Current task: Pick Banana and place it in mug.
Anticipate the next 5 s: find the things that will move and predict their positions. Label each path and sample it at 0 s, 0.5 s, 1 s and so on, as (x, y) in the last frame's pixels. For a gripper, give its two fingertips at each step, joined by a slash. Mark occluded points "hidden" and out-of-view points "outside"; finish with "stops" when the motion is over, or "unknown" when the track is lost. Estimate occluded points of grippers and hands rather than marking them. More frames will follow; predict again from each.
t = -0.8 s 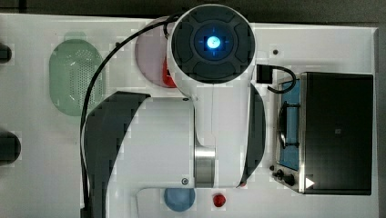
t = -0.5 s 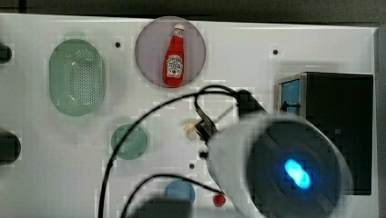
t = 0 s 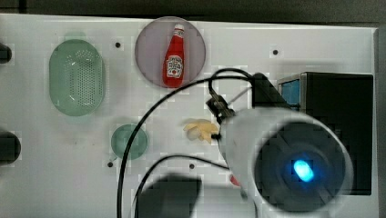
peeled yellow banana: (201, 130) (201, 130) hidden hidden hidden hidden hidden hidden (113, 143) (133, 143) hidden
gripper: (246, 145)/(220, 111) (216, 137)/(196, 116) (211, 141)/(191, 126) (212, 138)/(195, 127) (204, 131)/(194, 125) (215, 138)/(204, 131) (197, 123)/(182, 114) (137, 150)/(124, 141) (110, 146)/(100, 138) (128, 148)/(115, 136) (136, 151)/(117, 131)

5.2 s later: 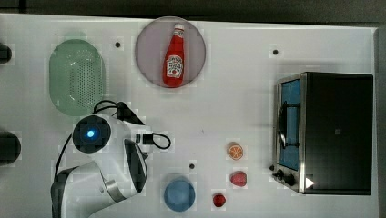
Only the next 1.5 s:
gripper: (140, 150)/(121, 130) (161, 141)/(141, 111) (221, 146)/(200, 108) (241, 153)/(215, 118)

